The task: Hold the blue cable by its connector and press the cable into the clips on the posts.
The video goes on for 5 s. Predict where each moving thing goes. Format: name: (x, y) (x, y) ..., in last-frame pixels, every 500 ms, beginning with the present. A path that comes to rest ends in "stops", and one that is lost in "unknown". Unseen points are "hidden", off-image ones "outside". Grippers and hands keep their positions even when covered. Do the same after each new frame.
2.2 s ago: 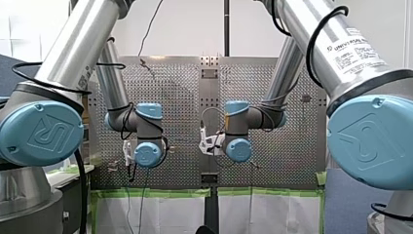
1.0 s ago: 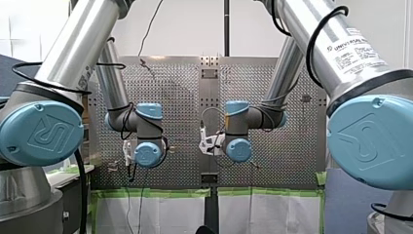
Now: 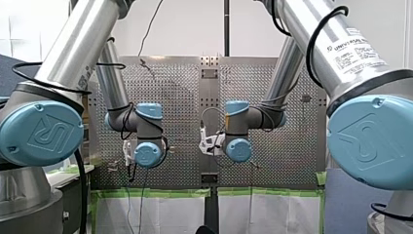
blue cable: (157, 158) (157, 158) (157, 158) (157, 158) (157, 160) (157, 165) (156, 166) (154, 165) (150, 162) (141, 156) (138, 146)
robot's left gripper: (162, 143) (162, 143) (162, 143) (162, 143) (161, 146) (159, 157) (159, 157) (159, 158) (160, 149) (149, 140) (149, 123)
robot's right gripper: (220, 139) (220, 139) (220, 139) (220, 139) (219, 141) (220, 158) (220, 159) (220, 159) (209, 144) (206, 119) (201, 103)

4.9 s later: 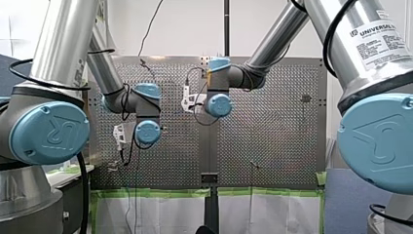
blue cable: (139, 148) (136, 140) (134, 136) (131, 135) (129, 133) (125, 131) (121, 128) stops
robot's left gripper: (149, 127) (146, 110) (143, 95) (138, 80) (136, 75) (133, 67) (127, 64) (129, 63) (127, 61) (127, 61) (129, 65)
robot's right gripper: (202, 103) (202, 108) (201, 105) (196, 95) (192, 82) (189, 74) (187, 68) (188, 66) (188, 64) (189, 64) (190, 68)

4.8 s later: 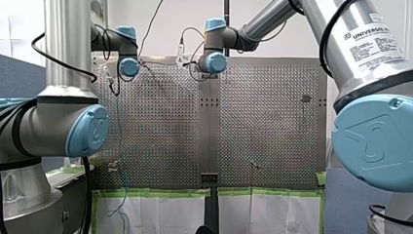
blue cable: (119, 126) (124, 124) (121, 120) (124, 119) (125, 119) (127, 120) (129, 121) (131, 122) (132, 124) (134, 126) (135, 127)
robot's left gripper: (127, 63) (127, 65) (127, 64) (128, 71) (127, 69) (126, 71) (126, 76) (130, 81) (127, 85) (128, 71) (128, 53)
robot's right gripper: (190, 65) (193, 71) (200, 69) (204, 66) (205, 71) (204, 74) stops

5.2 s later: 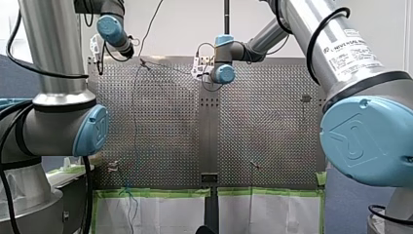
robot's left gripper: (129, 51) (136, 61) (138, 62) (137, 61) (138, 61) (138, 61) (145, 60) (152, 52) (153, 61) (153, 58) (157, 62)

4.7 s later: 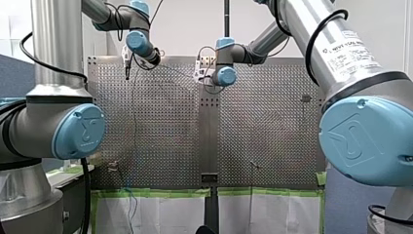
robot's left gripper: (156, 59) (156, 63) (155, 62) (154, 61) (156, 69) (156, 68) (158, 65) (159, 65) (159, 65) (162, 70) (165, 78)
robot's right gripper: (207, 80) (207, 80) (207, 80) (207, 80) (207, 80) (207, 80) (207, 80) (206, 80) (207, 81) (209, 85) (210, 94)

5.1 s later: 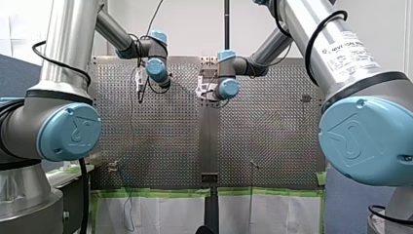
blue cable: (132, 124) (137, 122) (141, 120) (147, 124) (153, 128) (159, 132) (164, 138) (168, 144) (172, 150) (177, 154) (182, 156)
robot's left gripper: (166, 83) (165, 94) (168, 103) (171, 120) (176, 129) (184, 135) (188, 148) (192, 155) (201, 160) (214, 170) (219, 176)
robot's right gripper: (210, 96) (213, 108) (217, 117) (220, 125) (225, 134) (235, 159) (244, 167) (250, 170) (256, 173) (263, 172) (270, 172)

